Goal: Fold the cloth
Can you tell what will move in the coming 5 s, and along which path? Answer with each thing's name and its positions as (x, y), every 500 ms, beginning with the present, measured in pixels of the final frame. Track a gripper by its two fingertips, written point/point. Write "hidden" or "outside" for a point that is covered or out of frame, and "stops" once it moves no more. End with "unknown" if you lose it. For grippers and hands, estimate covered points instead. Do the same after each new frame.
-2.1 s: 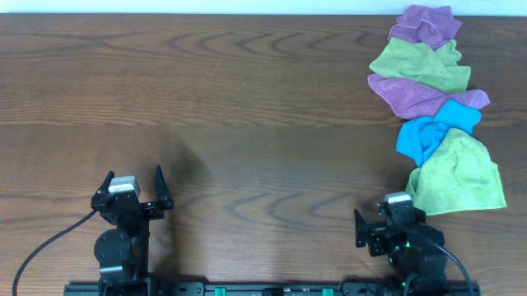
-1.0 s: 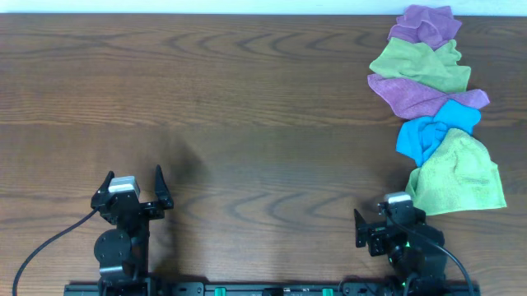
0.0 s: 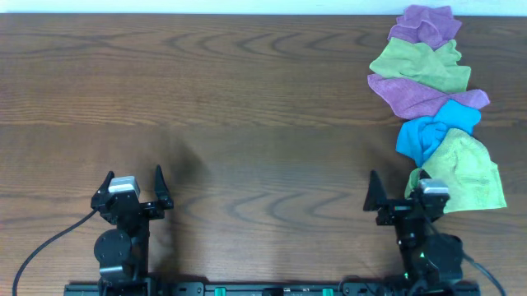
light green cloth with white tag: (456, 176) (456, 176) (456, 176) (456, 176) (455, 176) (454, 175) (454, 175) (455, 174) (444, 171) (386, 162) (317, 156)
right gripper: (373, 171)/(423, 170) (402, 175)/(446, 169) (431, 178)/(468, 168) (456, 180)/(486, 168) (464, 177)/(487, 169) (473, 174)/(487, 170) (477, 165)/(486, 163) (474, 147)/(483, 145) (460, 131)/(468, 128) (397, 123)/(402, 119) (323, 108)/(327, 104)

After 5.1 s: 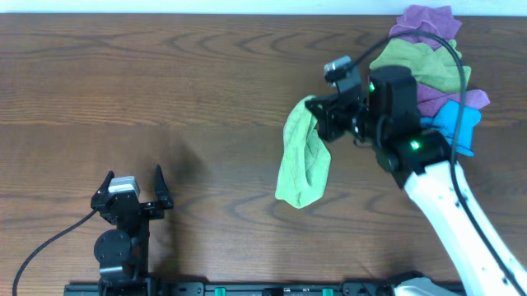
light green cloth with white tag: (303, 155) (323, 103) (303, 118) (284, 133) (272, 141) stops
left gripper: (111, 172)/(158, 165) (111, 172)/(158, 165) (111, 172)/(158, 165) (111, 172)/(158, 165) (111, 172)/(158, 165) (111, 172)/(158, 165) (115, 171)/(161, 165) (134, 164)/(175, 158) (165, 147)/(200, 143) (196, 131)/(225, 128) (251, 97)/(274, 102)
right gripper: (307, 104)/(311, 100) (337, 49)/(342, 44) (303, 80)/(313, 84) (270, 111)/(285, 124) (269, 134)/(286, 152) (313, 174)/(334, 199) (334, 234)/(363, 267) (331, 236)/(361, 268) (331, 211)/(357, 244) (330, 187)/(353, 221) (355, 171)/(369, 209)

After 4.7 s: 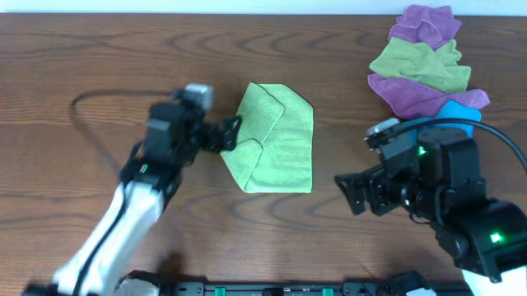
left gripper: (217, 118)/(241, 117) (263, 93)/(287, 100) (269, 102)/(294, 114) (270, 101)/(292, 113) (270, 100)/(289, 111) (271, 100)/(284, 108) (272, 98)/(278, 102) (263, 96)/(268, 100) (248, 94)/(253, 97) (232, 93)/(236, 98) (222, 94)/(224, 105)
right gripper: (335, 178)/(356, 213) (362, 170)/(374, 208) (362, 174)/(376, 212) (363, 174)/(376, 212) (363, 173)/(376, 211) (363, 173)/(376, 211) (363, 173)/(376, 211) (363, 173)/(376, 210) (363, 171)/(376, 209) (362, 169)/(375, 207) (361, 169)/(373, 205)

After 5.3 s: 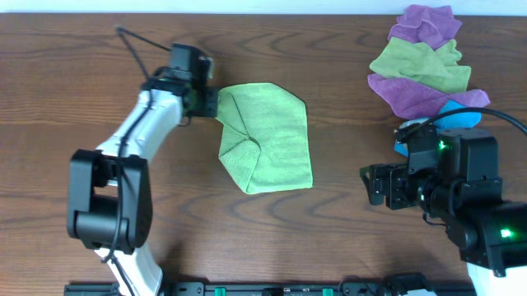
light green cloth with white tag: (265, 136) (265, 136) (265, 136) (265, 136) (255, 136) (239, 137) stops
left gripper: (216, 95)/(217, 109) (218, 97)/(219, 113) (219, 98)/(220, 113) (217, 99)/(217, 110) (198, 99)/(198, 105) (176, 97)/(177, 103) (182, 99)/(184, 109) (194, 99)/(201, 111) (197, 119)/(202, 131) (200, 139)/(203, 151) (197, 148)/(199, 157)
right gripper: (361, 169)/(372, 204) (361, 169)/(372, 204) (361, 169)/(372, 204) (361, 169)/(372, 203) (361, 167)/(373, 202) (358, 156)/(369, 189) (350, 133)/(360, 161) (329, 105)/(341, 129) (316, 107)/(326, 130) (303, 110)/(311, 131) (290, 116)/(298, 136)

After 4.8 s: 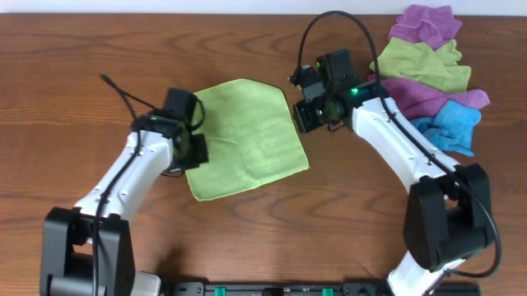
left gripper: (202, 151)/(203, 163) (190, 143)/(192, 149) (184, 134)/(185, 140) (177, 132)/(178, 138) (185, 134)/(187, 140) (205, 156)/(207, 162) (213, 166)/(214, 172) (215, 172)/(216, 178) stops
right gripper: (295, 111)/(301, 132) (282, 123)/(292, 144) (282, 132)/(291, 153) (277, 149)/(290, 170) (286, 136)/(298, 159) (293, 130)/(313, 144) (287, 134)/(309, 143) (281, 135)/(302, 143) (278, 130)/(299, 138) (278, 117)/(299, 128) (284, 99)/(306, 112)

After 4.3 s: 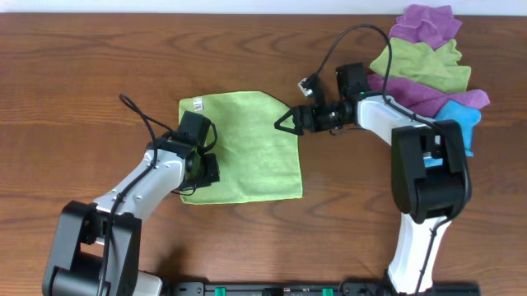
left gripper: (215, 174)/(216, 180) (215, 175)/(216, 180) (216, 175)/(216, 181) (217, 169)/(218, 175) (213, 147)/(214, 153) (194, 153)/(196, 161) (185, 184)/(186, 193) (192, 196)/(192, 206) (197, 194)/(196, 205) stops
right gripper: (275, 125)/(296, 134) (282, 106)/(303, 118) (288, 87)/(310, 102) (296, 75)/(317, 90) (312, 87)/(331, 94) (330, 102)/(345, 113) (327, 142)/(342, 157) (307, 177)/(326, 189) (297, 183)/(316, 192) (292, 189)/(311, 196) (287, 195)/(306, 200)

